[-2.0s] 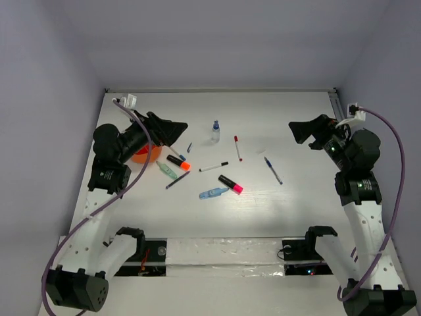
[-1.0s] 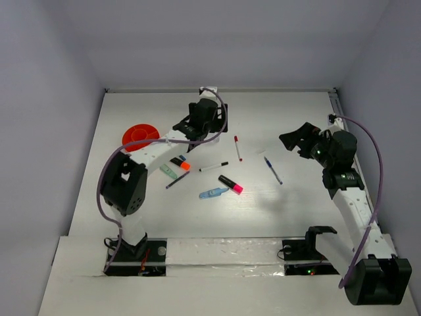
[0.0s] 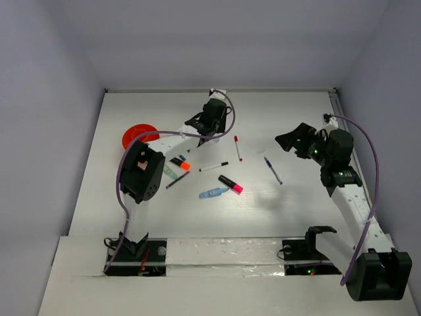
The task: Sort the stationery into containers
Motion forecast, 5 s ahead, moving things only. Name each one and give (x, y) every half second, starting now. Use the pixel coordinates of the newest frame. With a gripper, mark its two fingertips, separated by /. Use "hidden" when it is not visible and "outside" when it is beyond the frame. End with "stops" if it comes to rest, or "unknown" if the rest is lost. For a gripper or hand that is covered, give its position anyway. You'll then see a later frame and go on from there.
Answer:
clear spray bottle with blue top: (216, 132) (216, 132) hidden hidden hidden hidden (141, 139) hidden (139, 138) stops
robot's left gripper: (215, 123)/(221, 124) (215, 124)/(218, 124) (206, 106)/(210, 106) (130, 103)/(134, 102) (125, 118)/(129, 116) (128, 124)/(132, 122) (127, 125)/(138, 121) (154, 134)/(168, 132) (132, 140)/(157, 143) (130, 147)/(156, 152) (130, 147)/(156, 151)
robot's right gripper: (276, 137)/(290, 142) (276, 137)/(290, 142) (276, 136)/(290, 141) (267, 143)/(279, 147) (262, 146)/(274, 149) (261, 147)/(273, 150) (260, 148)/(272, 151) (241, 160)/(244, 160) (182, 158)/(190, 152) (166, 155)/(174, 148) (166, 159)/(172, 153)

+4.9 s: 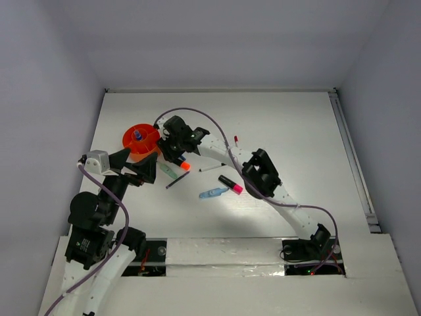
black highlighter with orange cap: (178, 163) (178, 163) (178, 163) (181, 163) (164, 138) (151, 131) (151, 125) (153, 132) (154, 139) stops
robot's right gripper: (165, 159)/(172, 153) (166, 161)/(171, 155) (167, 159)/(170, 155) (167, 160)/(170, 156) (148, 126)/(152, 122) (142, 119)/(147, 116) (143, 110)/(147, 108) (145, 117)/(149, 116) (150, 129)/(155, 127) (159, 119)/(161, 118) (213, 166)/(222, 161)

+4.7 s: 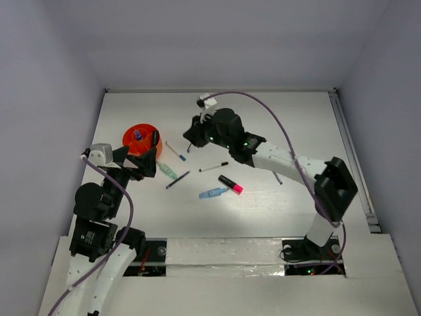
black highlighter with pink cap: (230, 184) (230, 184) (230, 184) (231, 184) (225, 165) (190, 144) (154, 128) (149, 132) (154, 136) stops
robot's right gripper: (184, 133)/(186, 133) (219, 175)/(229, 169) (218, 179)/(228, 172) (222, 177)/(225, 174) (218, 160)/(222, 156) (166, 114)/(170, 112) (146, 111)/(149, 109) (146, 119)/(149, 118) (145, 125)/(153, 121) (163, 130)/(166, 128) (185, 153)/(189, 150)

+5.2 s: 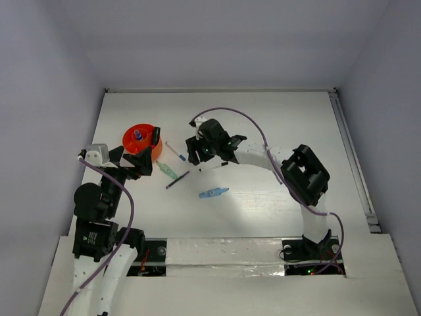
white marker with red cap: hidden hidden (238, 149) (238, 149) (242, 152) (231, 156) (198, 158) (191, 161) (187, 161) (163, 151) hidden
robot's left gripper: (123, 145)/(150, 145) (126, 145)/(152, 146) (127, 145)/(153, 146) (127, 145)/(153, 146) (127, 145)/(153, 146) (146, 142)/(166, 143) (170, 147)/(182, 144) (183, 150)/(192, 149) (188, 149)/(190, 149) (164, 143)/(166, 142) (124, 137)/(126, 135)
robot's right gripper: (189, 160)/(200, 154) (223, 155)/(234, 153) (236, 134)/(247, 131) (236, 143)/(244, 141) (243, 156)/(244, 155) (232, 155)/(232, 155) (200, 162)/(200, 162) (193, 166)/(193, 166) (190, 165)/(190, 165) (195, 175)/(204, 167) (208, 180)/(217, 171)

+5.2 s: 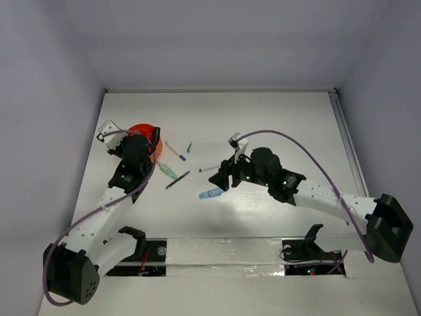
robot's left gripper: (121, 137)/(123, 135) (120, 134)/(122, 132) (122, 137)/(123, 135) (117, 139)/(127, 129) (120, 128)/(135, 116) (118, 136)/(143, 128) (119, 142)/(145, 137) (122, 141)/(148, 137) (151, 142)/(169, 140) (167, 144)/(179, 140) (179, 143)/(183, 142)
robot's right gripper: (208, 179)/(217, 170) (208, 179)/(217, 170) (208, 180)/(217, 171) (208, 180)/(215, 173) (192, 170)/(196, 166) (175, 154)/(183, 149) (178, 153)/(185, 149) (182, 152)/(182, 152) (186, 151)/(187, 150) (185, 157)/(186, 156) (184, 156)/(185, 155)

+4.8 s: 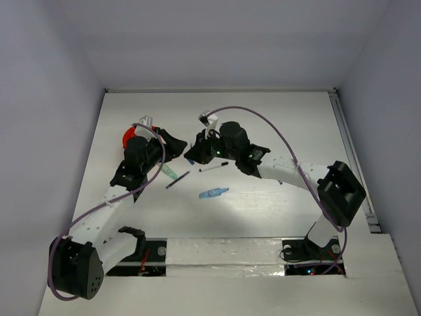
white marker with blue cap: (182, 152) (181, 153) (175, 154) (149, 147) hidden hidden hidden (139, 149) hidden hidden hidden
robot's left gripper: (177, 145)/(185, 142) (178, 141)/(182, 140) (172, 139)/(174, 138) (132, 134)/(133, 133) (121, 143)/(123, 141) (117, 136)/(118, 134) (118, 136)/(121, 133) (114, 131)/(121, 121) (126, 117)/(135, 109) (169, 145)/(180, 142) (169, 148)/(180, 147)
robot's right gripper: (184, 155)/(185, 154) (184, 156)/(184, 155) (180, 161)/(187, 155) (196, 171)/(205, 162) (208, 178)/(218, 169) (209, 180)/(217, 171) (208, 179)/(217, 171) (214, 173)/(219, 169) (231, 165)/(240, 163) (212, 170)/(227, 169) (212, 158)/(221, 158)

